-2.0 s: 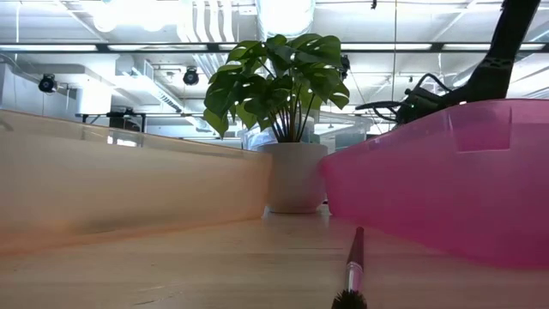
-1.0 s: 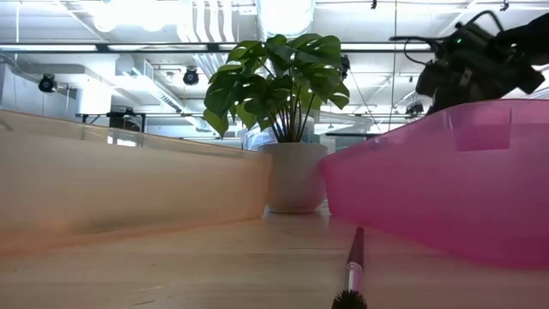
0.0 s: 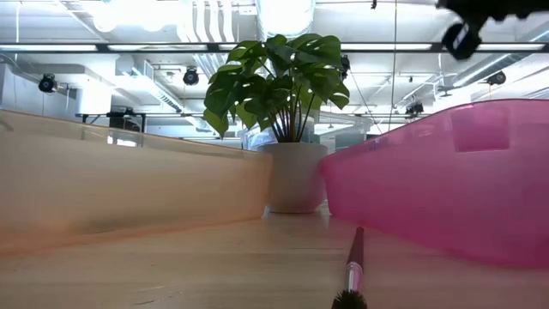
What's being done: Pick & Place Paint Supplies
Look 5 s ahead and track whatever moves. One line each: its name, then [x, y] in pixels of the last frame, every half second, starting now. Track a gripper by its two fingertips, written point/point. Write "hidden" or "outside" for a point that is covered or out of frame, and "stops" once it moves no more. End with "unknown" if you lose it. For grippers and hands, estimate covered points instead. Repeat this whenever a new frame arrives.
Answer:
robot's right gripper: [438, 11]/[438, 11] outside outside outside outside outside outside stops

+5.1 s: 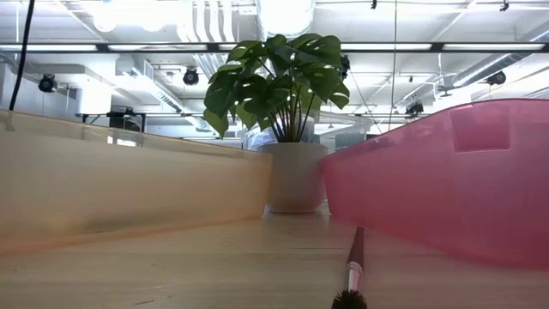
dark green paintbrush: hidden hidden hidden hidden [88, 19] [80, 66] [75, 105] hidden hidden hidden hidden
robot's left gripper: outside outside outside outside outside [87, 75]/[86, 72] [83, 114]/[82, 110] [82, 113]/[77, 98] [121, 125]/[114, 95] [124, 89]/[120, 55] [186, 84]/[197, 66]

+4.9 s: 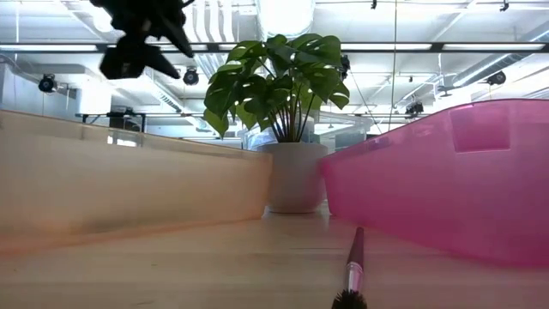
blue paintbrush: hidden hidden hidden hidden hidden hidden [160, 132] [172, 101] [164, 62] [150, 39] [146, 52]
robot's left gripper: [178, 78]/[190, 57] [127, 134]/[137, 132] [97, 171]/[107, 171] [100, 190]/[109, 192] [98, 202]/[106, 205] [107, 205]/[107, 205] [165, 152]/[165, 152] [199, 80]/[199, 80] [174, 17]/[174, 17] outside outside

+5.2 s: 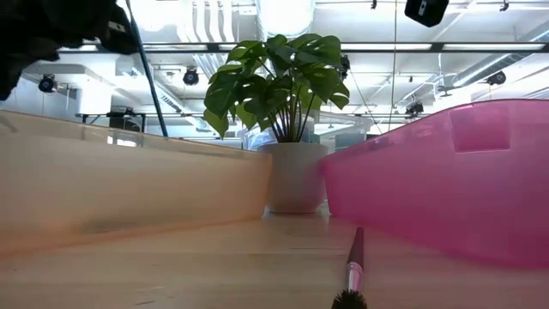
blue paintbrush: [147, 67] [164, 88] [164, 105] [162, 120] hidden hidden hidden hidden hidden hidden hidden
robot's left gripper: outside [154, 37]/[154, 37] [169, 62]/[163, 60] [162, 77]/[155, 72] [126, 63]/[116, 56] [197, 3]/outside [198, 80]/[200, 79] [198, 135]/[196, 136] [209, 185]/[206, 186] [212, 199]/[209, 200] [208, 203]/[205, 204]
robot's right gripper: outside outside/[392, 2] outside/[394, 8] outside/[395, 8] outside/[395, 9] outside/[392, 11] outside/[390, 13] outside/[387, 18] outside/[388, 18] stops

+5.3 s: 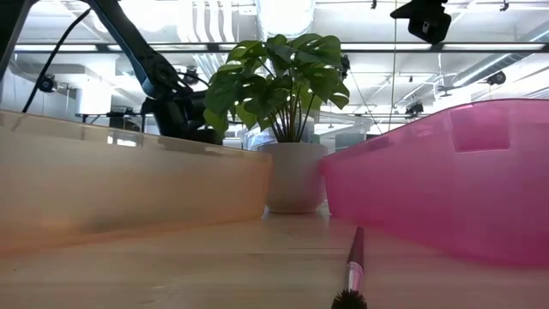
slim dark paintbrush: hidden hidden [197, 58] [147, 24] [136, 77] hidden hidden hidden hidden hidden hidden
robot's left gripper: [200, 207]/[199, 208] [224, 155]/[224, 155] [210, 27]/[210, 27] outside [119, 45]/[119, 45] [113, 95]/[98, 100] [164, 118]/[141, 128] [141, 101]/[135, 97] [142, 161]/[154, 154] [153, 178]/[166, 169] [163, 184]/[176, 177]
robot's right gripper: outside/[391, 22] outside/[395, 16] outside/[396, 12] outside/[398, 14] outside/[397, 26] outside/[397, 29] outside/[394, 25] outside/[396, 17] outside/[392, 18] outside/[389, 18] outside/[386, 20]

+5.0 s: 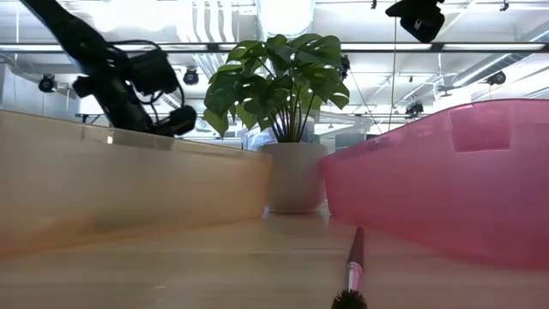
black paintbrush: hidden hidden hidden hidden hidden hidden hidden hidden [172, 127] [163, 86] [156, 55]
robot's left gripper: [163, 184]/[176, 177] [165, 201]/[178, 196] [167, 197]/[178, 192] [228, 129]/[232, 123] [204, 153]/[201, 154] [184, 184]/[181, 185] [189, 203]/[187, 204] [188, 209]/[188, 209] [183, 155]/[183, 155] [180, 53]/[180, 52] [176, 48]/[176, 48]
robot's right gripper: outside/[386, 20] [405, 1]/[394, 30] [407, 4]/[395, 32] [407, 12]/[397, 39] [408, 21]/[399, 49] [408, 24]/[399, 51] [409, 27]/[401, 54] [411, 30]/[402, 57] [411, 28]/[402, 55] stops

